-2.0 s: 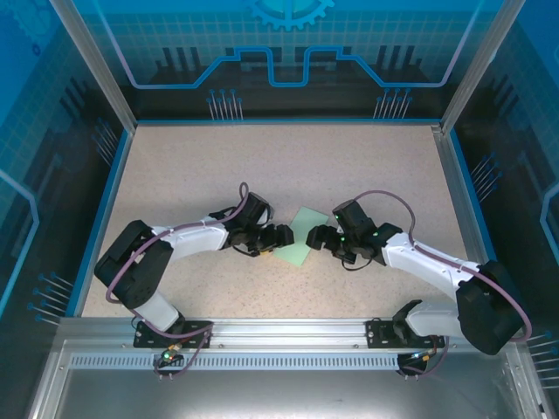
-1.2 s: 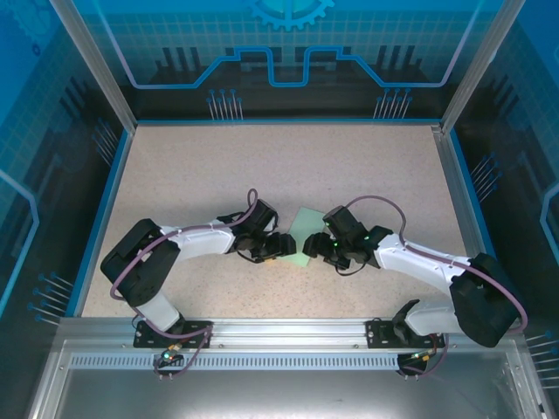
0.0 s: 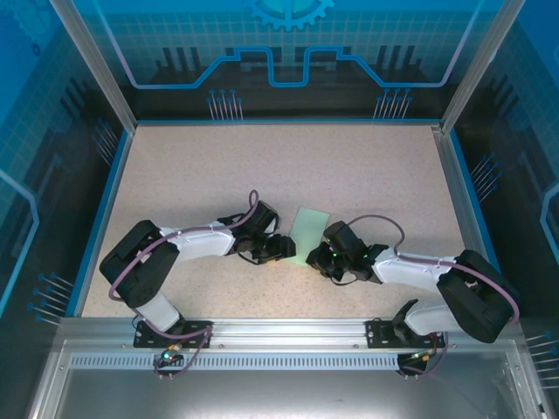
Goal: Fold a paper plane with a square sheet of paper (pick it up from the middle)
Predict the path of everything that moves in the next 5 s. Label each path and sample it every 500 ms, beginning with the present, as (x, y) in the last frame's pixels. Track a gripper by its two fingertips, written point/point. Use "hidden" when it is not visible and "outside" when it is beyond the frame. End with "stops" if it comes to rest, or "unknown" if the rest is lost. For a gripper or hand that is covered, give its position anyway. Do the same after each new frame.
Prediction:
robot's left gripper: (279, 258)/(293, 255) (282, 239)/(294, 237) (295, 238)/(303, 236) (295, 242)/(303, 240) (295, 242)/(303, 240) (290, 235)/(298, 233) (283, 247)/(289, 245) (289, 250)/(294, 248) (292, 255)/(295, 254) stops
robot's right gripper: (308, 262)/(311, 264) (307, 261)/(307, 261) (315, 262)/(315, 263) (314, 258)/(316, 260) (310, 249)/(310, 249) (307, 246)/(307, 246) (297, 240)/(297, 240) (299, 246)/(299, 246) stops

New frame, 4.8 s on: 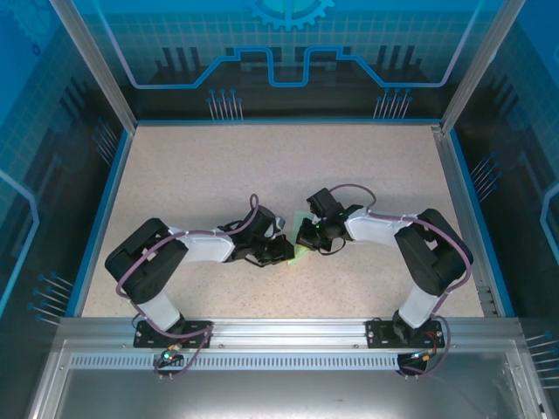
robot's right gripper: (299, 244)/(299, 244) (301, 245)/(301, 245) (301, 245)/(301, 245) (301, 245)/(301, 245) (300, 244)/(300, 244) (300, 245)/(300, 245) (300, 246)/(300, 246) (300, 246)/(300, 246) (297, 243)/(302, 246) (306, 232)/(310, 233) (299, 247)/(299, 247)

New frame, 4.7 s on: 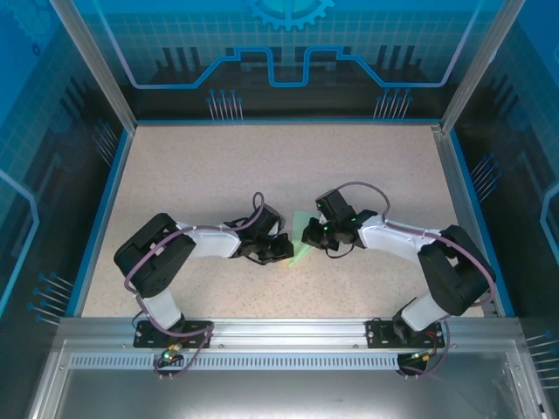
robot's right gripper: (305, 240)/(305, 240) (299, 250)/(299, 250) (298, 251)/(298, 251) (300, 247)/(300, 247) (306, 245)/(306, 245) (313, 241)/(313, 241) (318, 227)/(318, 227) (304, 247)/(304, 247) stops

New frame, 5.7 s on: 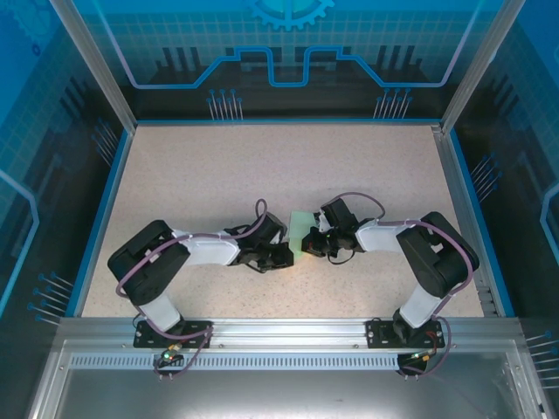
robot's left gripper: (289, 264)/(291, 264) (283, 264)/(286, 264) (289, 258)/(291, 257) (288, 259)/(289, 259) (288, 259)/(289, 259) (287, 260)/(288, 259) (287, 260)/(287, 260) (286, 260)/(287, 259) (292, 250)/(293, 250) (291, 257)/(291, 257) (287, 264)/(288, 263)
robot's right gripper: (302, 250)/(302, 250) (302, 250)/(302, 250) (302, 250)/(302, 250) (297, 249)/(297, 249) (297, 252)/(297, 252) (313, 240)/(313, 240) (317, 233)/(317, 233) (299, 248)/(299, 248) stops

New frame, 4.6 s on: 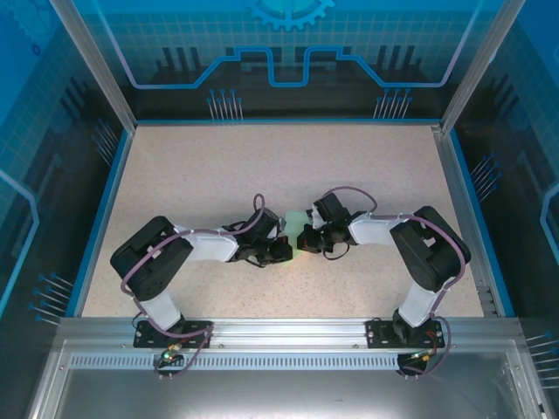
robot's left gripper: (290, 258)/(291, 258) (287, 265)/(287, 265) (279, 269)/(280, 269) (286, 249)/(287, 249) (286, 246)/(287, 246) (286, 245)/(287, 245) (281, 244)/(284, 243) (287, 259)/(288, 258) (285, 262)/(286, 261) (284, 262)/(285, 262) (281, 251)/(286, 250)
robot's right gripper: (298, 247)/(298, 247) (298, 248)/(298, 248) (298, 248)/(298, 248) (298, 248)/(298, 248) (298, 245)/(298, 245) (299, 247)/(299, 247) (299, 247)/(299, 247) (298, 246)/(298, 246) (300, 244)/(300, 244) (322, 225)/(322, 225) (315, 233)/(323, 237)

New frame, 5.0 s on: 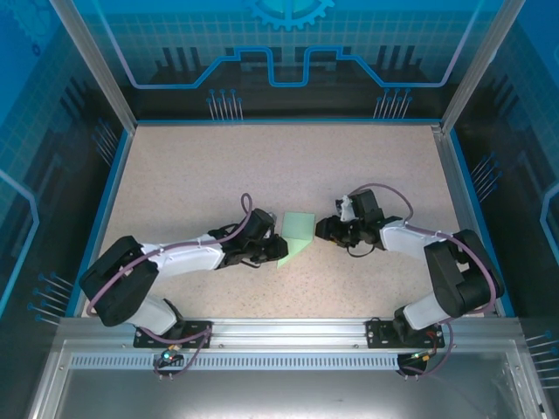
robot's left gripper: (281, 252)/(286, 250) (276, 245)/(280, 243) (273, 245)/(278, 244) (269, 236)/(276, 234) (267, 239)/(273, 237) (281, 243)/(284, 242) (283, 249)/(285, 248) (283, 249)/(285, 249) (282, 249)/(284, 249) (280, 249)/(285, 248) (280, 240)/(289, 237)
robot's right gripper: (315, 233)/(323, 237) (302, 240)/(309, 243) (297, 243)/(302, 245) (299, 236)/(304, 238) (300, 235)/(305, 239) (301, 238)/(306, 242) (309, 237)/(312, 238) (299, 239)/(300, 240) (305, 240)/(306, 241) (317, 226)/(322, 228) (306, 238)/(315, 243)

